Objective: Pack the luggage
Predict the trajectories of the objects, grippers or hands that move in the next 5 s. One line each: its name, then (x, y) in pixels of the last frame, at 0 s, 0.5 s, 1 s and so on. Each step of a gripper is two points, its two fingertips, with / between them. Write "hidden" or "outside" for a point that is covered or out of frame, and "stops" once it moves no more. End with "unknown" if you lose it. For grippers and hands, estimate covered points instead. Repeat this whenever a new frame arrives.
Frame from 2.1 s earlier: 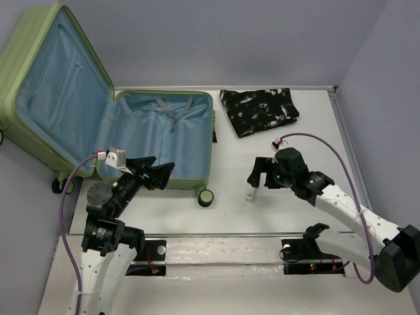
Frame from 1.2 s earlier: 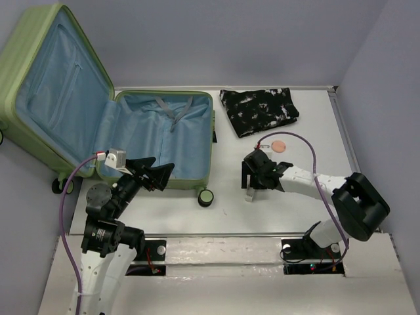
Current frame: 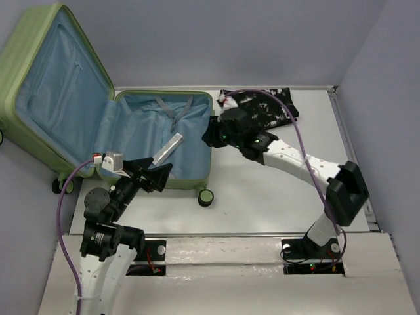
small black tube: hidden (215, 135) (215, 135) (216, 136) (221, 140) (227, 136) (169, 162) stops
round peach puff: hidden hidden hidden hidden hidden hidden hidden (278, 145) (248, 133) (221, 129) (210, 135)
robot's right gripper: (203, 137)/(208, 136) (225, 137)/(229, 137) (215, 140)/(220, 140) (211, 133)/(215, 133) (224, 144)/(226, 144) (227, 136)/(228, 136) (228, 126)/(239, 128) (270, 144)/(283, 147) (270, 141)/(270, 141) (197, 123)/(214, 121) (251, 121)/(266, 128)

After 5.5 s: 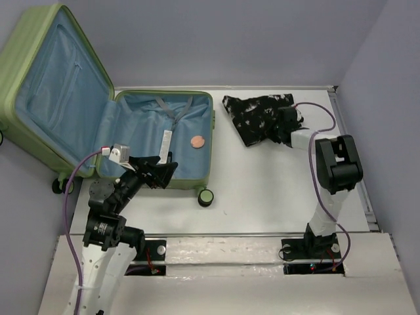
folded black-and-white garment: (262, 118) (276, 135) (289, 147) (297, 154) (289, 154) (260, 150) (258, 150) (256, 150) (260, 132) (199, 112) (155, 127)
robot's left gripper: (160, 156)/(177, 162) (221, 169)/(237, 174) (254, 155)/(274, 158) (258, 148)/(274, 149) (260, 150)/(261, 150) (229, 144)/(230, 144) (228, 144)/(229, 144) (228, 144)/(229, 144) (235, 135)/(237, 136) (169, 92)/(170, 92) (108, 113)/(130, 101)
robot's right gripper: (266, 134)/(268, 135) (289, 168)/(292, 172) (293, 155)/(305, 165) (296, 153)/(308, 161) (287, 156)/(304, 165) (288, 161)/(304, 172) (276, 152)/(291, 161) (267, 150)/(272, 155) (271, 144)/(273, 145) (224, 103)/(227, 104) (172, 134)/(188, 135)

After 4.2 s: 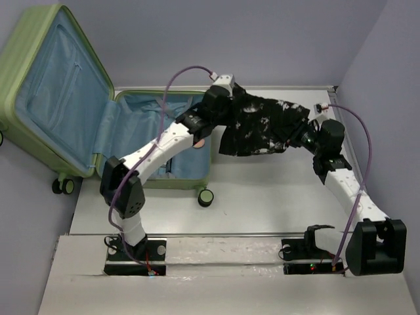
green hard-shell suitcase: (105, 115) (105, 115) (105, 115) (105, 115) (105, 115) (108, 113) (141, 116) (163, 123) (173, 132) (177, 134) (180, 134)
folded black-and-white garment: (262, 123) (167, 106) (149, 138) (148, 138) (148, 138) (149, 137) (157, 137) hidden hidden hidden hidden
robot's left gripper: (234, 114)/(235, 114) (127, 104)/(140, 96) (91, 119)/(114, 105) (64, 177)/(81, 156) (45, 162)/(55, 147) (58, 148)/(59, 147) (119, 143)/(121, 143) (195, 145)/(224, 157) (141, 99)/(164, 93) (94, 127)/(111, 111) (101, 137)/(118, 122)
robot's right gripper: (272, 129)/(274, 131) (187, 107)/(192, 108) (174, 133)/(190, 133) (191, 123)/(205, 115) (202, 153)/(216, 145) (206, 153)/(215, 151) (215, 146)/(216, 146) (230, 151)/(240, 151) (249, 141)/(252, 141) (219, 175)/(237, 167) (222, 173)/(240, 166)

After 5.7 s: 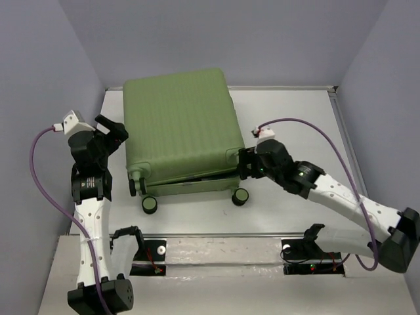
green hard-shell suitcase: (183, 135) (185, 135) (187, 135) (188, 135) (192, 134) (199, 133) (199, 133) (199, 134) (196, 138) (210, 137) (223, 138)
robot's left gripper: (104, 138)/(121, 124) (112, 137)/(129, 125) (112, 135)/(130, 122) (112, 135)/(129, 122) (111, 135)/(129, 123) (113, 135)/(131, 123) (114, 80)/(124, 72) (149, 70)/(149, 70) (152, 95)/(152, 95) (149, 140)/(149, 140) (170, 162)/(170, 162)
robot's right gripper: (239, 166)/(258, 161) (295, 137)/(306, 140) (240, 160)/(256, 152) (232, 165)/(249, 160) (251, 152)/(261, 150) (299, 115)/(302, 115) (247, 168)/(247, 168) (241, 168)/(241, 168) (247, 159)/(247, 159) (242, 92)/(243, 92) (205, 94)/(209, 93)

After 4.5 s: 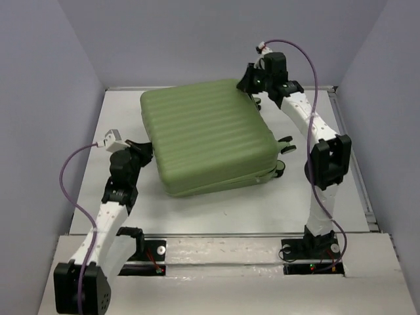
green hard-shell suitcase: (211, 137) (224, 138) (224, 138) (223, 136) (219, 130) (216, 124) (215, 122) (215, 122) (215, 122) (222, 123) (234, 133)
robot's left gripper: (152, 144)/(152, 144) (169, 161)/(169, 161) (144, 100)/(151, 95) (156, 93)/(163, 87) (142, 108)/(146, 105) (134, 112)/(141, 108) (161, 170)/(165, 166) (165, 162)/(169, 157) (173, 157)/(177, 153) (179, 160)/(183, 155) (177, 158)/(182, 154)
robot's right gripper: (235, 86)/(236, 86) (211, 96)/(213, 95) (284, 149)/(284, 149) (277, 165)/(277, 165) (265, 138)/(265, 138) (246, 155)/(246, 155) (218, 180)/(225, 175) (216, 173)/(219, 171) (216, 175)/(216, 175) (204, 191)/(204, 191) (185, 192)/(185, 192)

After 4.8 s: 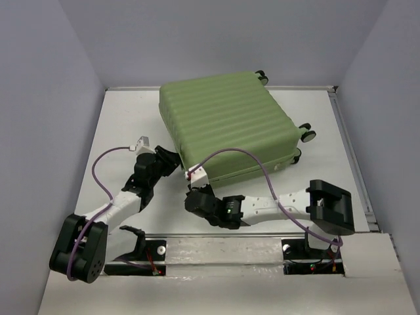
green hard-shell suitcase: (230, 128) (240, 138) (240, 138) (240, 139) (218, 136) (208, 136) (207, 136) (208, 135) (209, 132) (210, 131) (211, 129)
robot's left gripper: (178, 159)/(183, 154) (176, 161)/(182, 156) (175, 161)/(181, 156) (176, 163)/(183, 159) (192, 180)/(200, 178) (198, 186)/(207, 185) (199, 184)/(207, 183) (198, 181)/(207, 180) (199, 178)/(207, 177) (203, 178)/(211, 177) (204, 173)/(213, 172)
robot's right gripper: (193, 192)/(193, 192) (164, 207)/(182, 194) (262, 111)/(283, 116) (268, 111)/(285, 117) (231, 85)/(245, 88) (192, 81)/(202, 81) (238, 158)/(238, 158) (236, 196)/(241, 191) (231, 190)/(237, 185) (232, 191)/(232, 191) (224, 194)/(224, 194)

